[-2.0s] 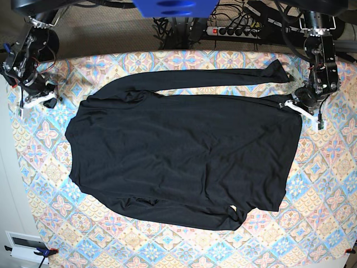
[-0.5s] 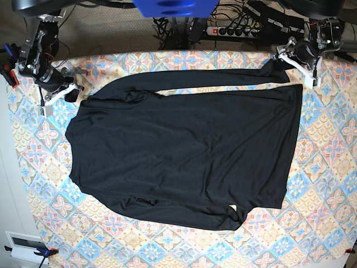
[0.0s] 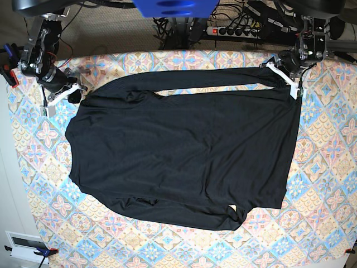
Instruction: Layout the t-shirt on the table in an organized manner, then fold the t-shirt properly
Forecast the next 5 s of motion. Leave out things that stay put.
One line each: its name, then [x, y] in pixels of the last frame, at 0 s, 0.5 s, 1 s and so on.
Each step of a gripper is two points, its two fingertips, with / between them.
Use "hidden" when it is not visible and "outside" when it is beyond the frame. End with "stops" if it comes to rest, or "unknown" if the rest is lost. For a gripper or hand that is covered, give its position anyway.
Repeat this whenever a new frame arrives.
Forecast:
robot's left gripper: [268, 74]/[267, 74] [285, 115]/[284, 115] [305, 127]/[304, 127] [306, 104]/[306, 104] [301, 100]/[293, 101] [301, 100]/[293, 101] [300, 100]/[292, 101] [300, 99]/[292, 100] [297, 99]/[289, 99] [295, 101]/[287, 102] [297, 97]/[289, 98]
robot's right gripper: [80, 97]/[80, 97] [90, 96]/[89, 96] [91, 96]/[90, 96] [123, 86]/[117, 87] [134, 82]/[129, 88] [145, 84]/[137, 93] [156, 82]/[149, 92] [154, 80]/[154, 80] [144, 93]/[144, 94] [140, 118]/[140, 119] [136, 127]/[135, 127]

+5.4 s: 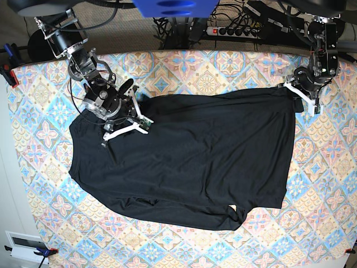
robot's left gripper: [297, 97]/[289, 98] [308, 100]/[299, 100] [293, 88]/[283, 89] [293, 84]/[284, 88] [294, 80]/[285, 85] [295, 80]/[287, 85] [290, 88]/[282, 94] [285, 96]/[283, 98] [286, 103]/[285, 103] [289, 105]/[288, 106] [289, 105]/[288, 106]
robot's right gripper: [131, 124]/[127, 132] [127, 124]/[120, 134] [123, 109]/[115, 118] [124, 108]/[117, 118] [124, 109]/[116, 118] [124, 109]/[116, 119] [124, 108]/[116, 118] [123, 106]/[116, 115] [102, 111]/[91, 116] [92, 98]/[83, 98] [91, 110]/[83, 108]

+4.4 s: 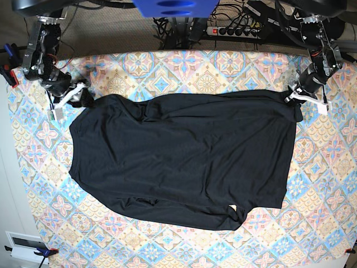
black long-sleeved t-shirt: [183, 155] [183, 155] [183, 155] [182, 155] [182, 154] [182, 154] [182, 155] [183, 162] [183, 168] stops
robot's left gripper: [289, 106]/[288, 106] [289, 105]/[288, 106] [289, 105]/[288, 106] [298, 108]/[297, 109] [300, 109]/[299, 110] [300, 109]/[299, 109] [300, 109]/[299, 109] [299, 124]/[298, 125] [301, 144]/[300, 145] [301, 143]/[300, 143] [300, 141]/[300, 142]
robot's right gripper: [93, 101]/[84, 102] [91, 107]/[83, 105] [95, 113]/[88, 111] [91, 107]/[91, 107] [85, 110]/[81, 110] [96, 108]/[87, 106] [97, 107]/[97, 107] [89, 113]/[88, 113] [85, 138]/[85, 138] [87, 149]/[87, 149] [87, 140]/[87, 140]

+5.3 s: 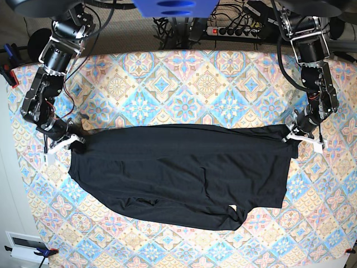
robot's left gripper: [288, 142]/[286, 144] [300, 129]/[293, 134] [298, 122]/[292, 127] [293, 125]/[286, 130] [286, 116]/[279, 120] [286, 117]/[279, 121] [286, 117]/[279, 121] [284, 117]/[277, 121] [285, 117]/[277, 121] [281, 125]/[274, 129] [290, 134]/[280, 137]
robot's right gripper: [84, 148]/[84, 148] [96, 152]/[91, 151] [89, 145]/[83, 145] [120, 127]/[114, 133] [133, 122]/[127, 129] [131, 128]/[125, 135] [132, 131]/[131, 132] [123, 165]/[123, 166] [132, 166]/[128, 170] [133, 148]/[126, 156] [130, 144]/[122, 151]

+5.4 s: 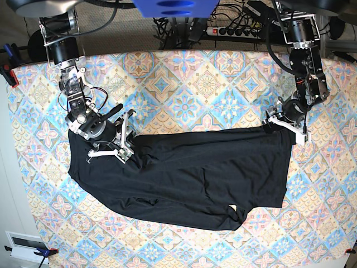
black long-sleeved t-shirt: [184, 174] [184, 174] [184, 174] [184, 174] [184, 174] [184, 175] [184, 175] [185, 175] [186, 168] [184, 155] [182, 140]
robot's left gripper: [275, 129]/[265, 132] [283, 118]/[279, 126] [275, 135]/[272, 144] [270, 145]/[269, 146] [270, 144]/[270, 145] [271, 144]/[270, 145] [270, 144]/[270, 145] [274, 143]/[274, 144] [286, 140]/[285, 141] [292, 135]/[291, 135] [297, 111]/[296, 112]
robot's right gripper: [129, 144]/[121, 151] [130, 144]/[122, 151] [130, 144]/[122, 151] [100, 142]/[91, 146] [78, 122]/[72, 120] [85, 138]/[76, 134] [85, 143]/[79, 137] [84, 151]/[80, 148] [79, 154]/[78, 154] [72, 130]/[71, 130] [64, 108]/[64, 108]

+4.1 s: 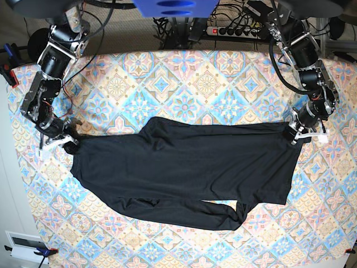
black long-sleeved t-shirt: [186, 166] [183, 152] [181, 137] [180, 123] [179, 119] [178, 116] [177, 113] stops
robot's left gripper: [287, 139]/[287, 140] [291, 131]/[291, 131] [296, 105]/[295, 106] [299, 88]/[298, 89] [299, 80]/[298, 81] [297, 77]/[296, 78] [309, 72]/[304, 80] [309, 91]/[305, 99] [304, 95]/[300, 103] stops
robot's right gripper: [77, 146]/[77, 146] [69, 129]/[68, 129] [61, 105]/[60, 104] [62, 85]/[62, 85] [60, 80]/[59, 80] [60, 80]/[59, 80] [60, 77]/[54, 76] [60, 84]/[52, 83] [64, 90]/[55, 90] [113, 70]/[105, 77] [131, 53]/[124, 66]

